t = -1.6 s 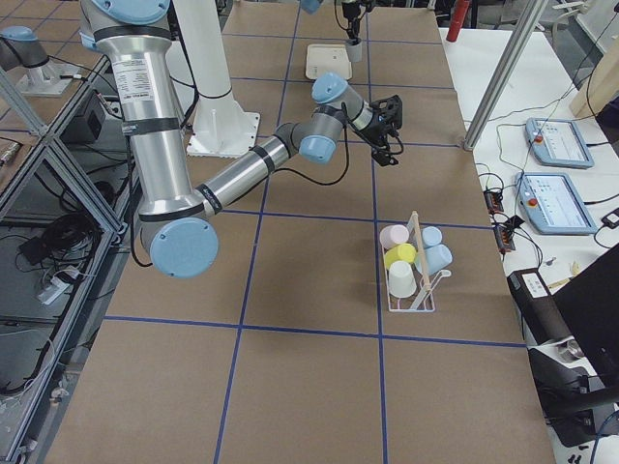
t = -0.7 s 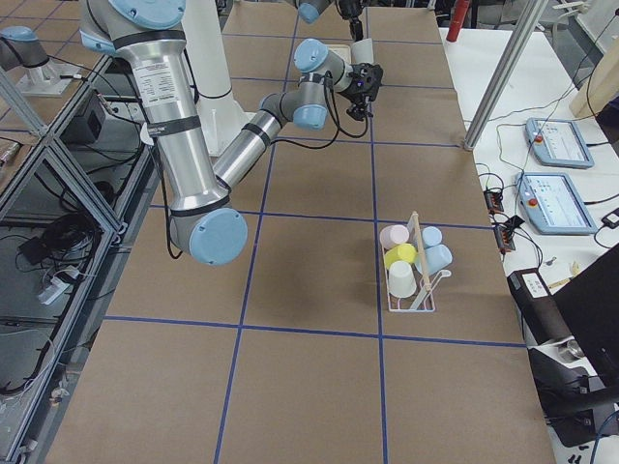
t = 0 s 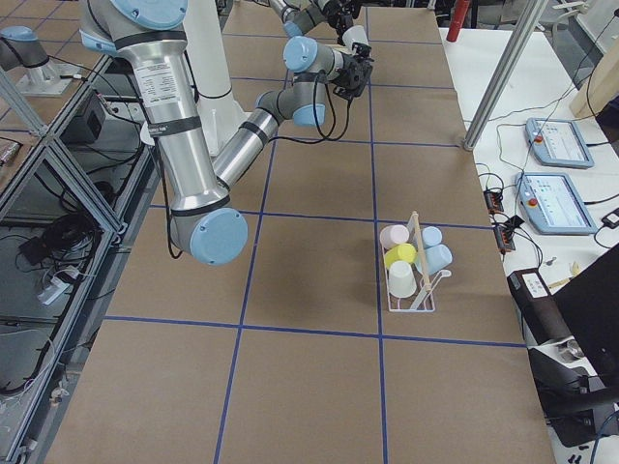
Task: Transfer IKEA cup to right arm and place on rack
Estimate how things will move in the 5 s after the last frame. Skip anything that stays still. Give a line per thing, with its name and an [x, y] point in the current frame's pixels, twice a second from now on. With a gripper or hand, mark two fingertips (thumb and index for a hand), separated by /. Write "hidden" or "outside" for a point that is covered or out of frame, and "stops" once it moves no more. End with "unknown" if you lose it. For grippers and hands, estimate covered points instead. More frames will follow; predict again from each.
pale grey cup: [355, 39] [352, 37] [348, 36] [345, 35] [340, 35] [338, 35] [337, 34] [336, 34] [336, 34] [336, 34] [341, 39]
robot's left gripper: [355, 50]/[356, 49] [350, 48]/[350, 48] [348, 49]/[348, 49] [347, 50]/[347, 49] [342, 52]/[342, 51] [341, 50]/[341, 49] [339, 50]/[340, 49] [338, 51]/[338, 50] [338, 51]/[338, 50] [338, 51]/[338, 51] [337, 56]/[340, 43]
robot's right gripper: [372, 62]/[359, 90] [366, 48]/[350, 74] [358, 46]/[342, 71] [356, 42]/[340, 67] [355, 40]/[339, 64] [355, 40]/[339, 64] [355, 39]/[339, 63] [355, 39]/[339, 63] [355, 39]/[339, 63] [354, 43]/[342, 60] [355, 43]/[344, 59]

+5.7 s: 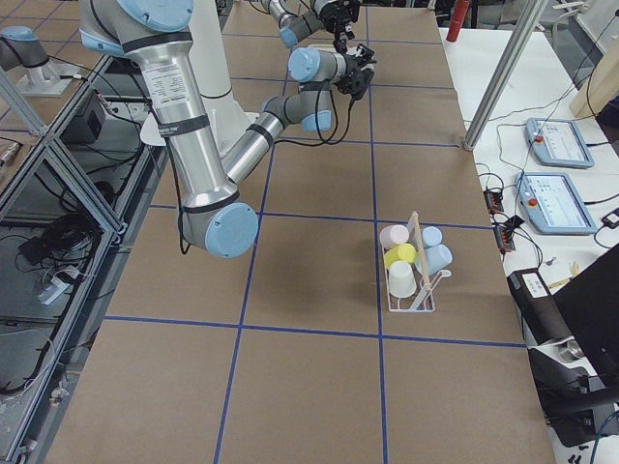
pale grey cup: [357, 56] [398, 98] [433, 141] [451, 187] [460, 219] [460, 240] [460, 260] [458, 270] [455, 274] [451, 277] [449, 279]
human hand: outside outside outside [600, 214]/[596, 221] [591, 215]/[586, 222] [575, 218]/[567, 223] [559, 220]/[548, 225] [556, 212]/[542, 217] [562, 197]/[545, 203] [567, 182]/[548, 190] outside
robot's left gripper: [351, 59]/[353, 40] [358, 60]/[359, 47] [363, 54]/[362, 49] [368, 50]/[368, 50] stops
robot's right gripper: [376, 65]/[367, 83] [412, 101]/[405, 121] [448, 137]/[445, 156] [470, 173]/[471, 190] [484, 220]/[486, 238] [483, 242]/[486, 260] [480, 251]/[482, 270] [476, 258]/[478, 277] [472, 263]/[474, 282] [469, 264]/[471, 283] [462, 259]/[465, 286]

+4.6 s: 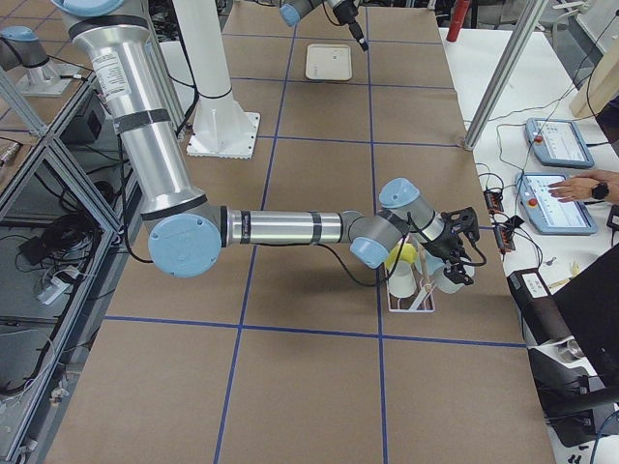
robot's left gripper: [368, 50]/[367, 50] [368, 50]/[368, 49] [375, 41]/[371, 46] [380, 16]/[373, 26] outside outside outside outside outside outside outside
robot's right gripper: [468, 263]/[470, 283] [460, 257]/[463, 285] [452, 252]/[459, 280] [439, 269]/[454, 301] [424, 286]/[442, 319] [408, 296]/[428, 331] [392, 302]/[410, 337] [383, 298]/[399, 333] [364, 302]/[380, 337] [346, 305]/[360, 341] [342, 304]/[354, 341]

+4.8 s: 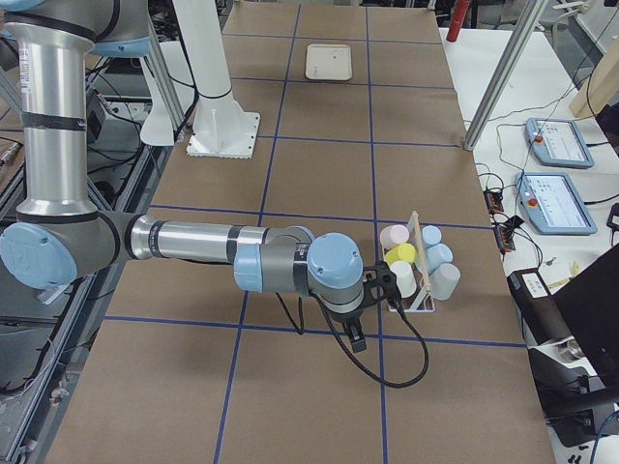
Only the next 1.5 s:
robot's right gripper: [343, 304]/[356, 341] [334, 305]/[343, 343] [327, 306]/[335, 344] [324, 308]/[331, 347]

